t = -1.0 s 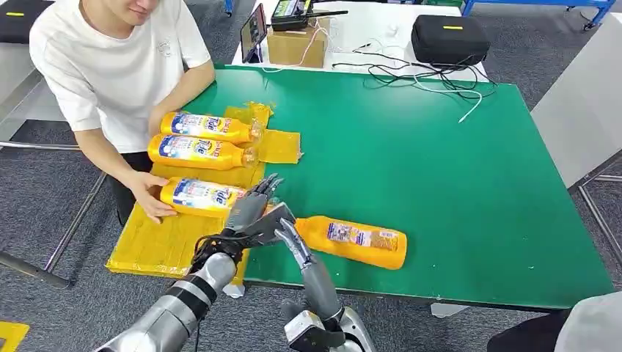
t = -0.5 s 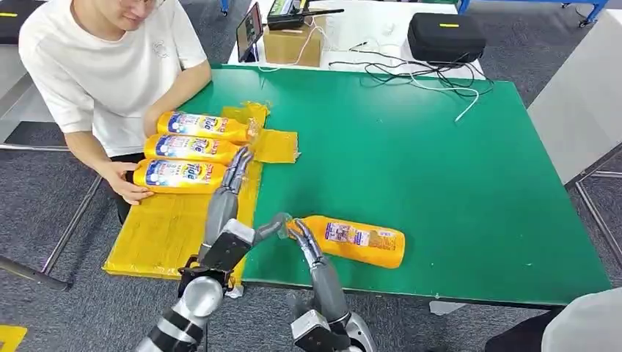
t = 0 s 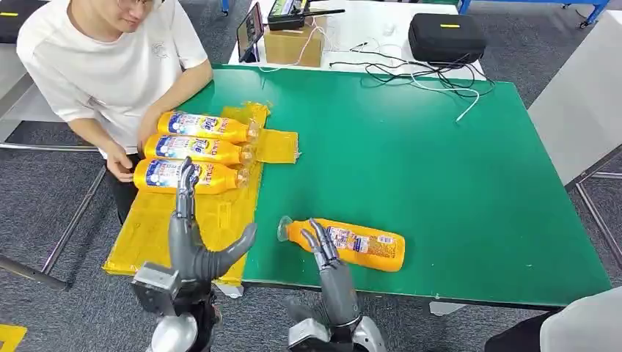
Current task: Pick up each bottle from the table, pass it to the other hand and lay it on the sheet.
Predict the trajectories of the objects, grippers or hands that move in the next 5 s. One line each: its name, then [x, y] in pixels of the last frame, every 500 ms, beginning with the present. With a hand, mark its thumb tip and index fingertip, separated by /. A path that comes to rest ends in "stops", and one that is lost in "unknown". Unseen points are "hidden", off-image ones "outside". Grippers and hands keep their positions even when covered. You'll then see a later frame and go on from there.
orange detergent bottle: [346, 243] [345, 239] [348, 228] [343, 217] [338, 209] [330, 206] [331, 202] [333, 197] [305, 216] [276, 235] [259, 248]
white flask with black lid: hidden hidden [603, 92] [591, 122] [583, 131] [582, 102] hidden hidden hidden hidden hidden
left robot hand: [254, 225]/[191, 159] [249, 235]/[190, 172] [252, 237]/[193, 179] [255, 231]/[198, 171] [263, 225]/[211, 166] [247, 211]/[188, 172] [246, 221]/[191, 181] [252, 236]/[202, 191] [266, 252]/[216, 200] [280, 268]/[231, 210] [287, 268]/[253, 202]
right robot hand: [291, 305]/[303, 230] [338, 271]/[354, 214] [375, 253]/[381, 202] [370, 237]/[377, 191] [366, 227]/[370, 189] [358, 232]/[362, 194] [347, 234]/[358, 195] [335, 234]/[356, 195] [312, 252]/[325, 211] [288, 269]/[295, 227] [282, 278]/[274, 231]
human hand of seated man on the left: [131, 164]/[133, 178] [115, 119]/[126, 126] [122, 105]/[128, 119] [119, 101]/[128, 114] [119, 101]/[130, 114] [119, 102]/[129, 115] [116, 112]/[126, 128] [113, 124]/[122, 144] [114, 125]/[124, 144] [114, 126]/[126, 145] [115, 127]/[129, 146]
human hand of seated man on the right: [142, 136]/[144, 152] [134, 119]/[144, 138] [122, 107]/[103, 122] [115, 100]/[100, 119] [114, 98]/[101, 119] [113, 100]/[100, 121] [120, 111]/[110, 131] [128, 125]/[123, 144] [129, 127]/[125, 145] [129, 129]/[127, 146] [129, 129]/[130, 147]
bystander's hand: outside outside [600, 102]/[582, 78] [583, 134]/[568, 109] [579, 142]/[556, 126] [581, 87]/[554, 90] outside outside outside outside outside

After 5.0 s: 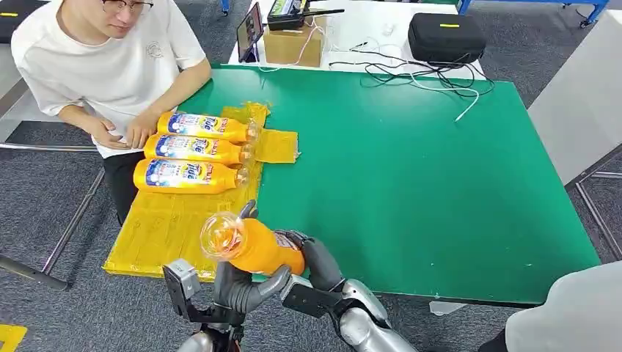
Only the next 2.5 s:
orange detergent bottle: [259, 248] [259, 247] [245, 237] [251, 237] [223, 223] [209, 219]
white flask with black lid: hidden hidden hidden [583, 317] [541, 300] [546, 292]
left robot hand: [287, 268]/[253, 202] [288, 264]/[256, 220] [278, 251]/[243, 214] [255, 263]/[253, 214] [234, 244]/[229, 199] [226, 233]/[221, 195]
right robot hand: [282, 278]/[274, 231] [282, 278]/[266, 224] [269, 291]/[267, 221] [269, 290]/[279, 217] [280, 290]/[279, 232] [280, 290]/[276, 236]
human hand of seated man on the left: [115, 127]/[129, 146] [110, 122]/[127, 144] [108, 121]/[123, 148] [105, 123]/[125, 144] [104, 119]/[124, 141] [103, 118]/[122, 140]
bystander's hand: outside outside outside [586, 291]/[532, 311] [558, 277]/[495, 290] [573, 246]/[507, 262]

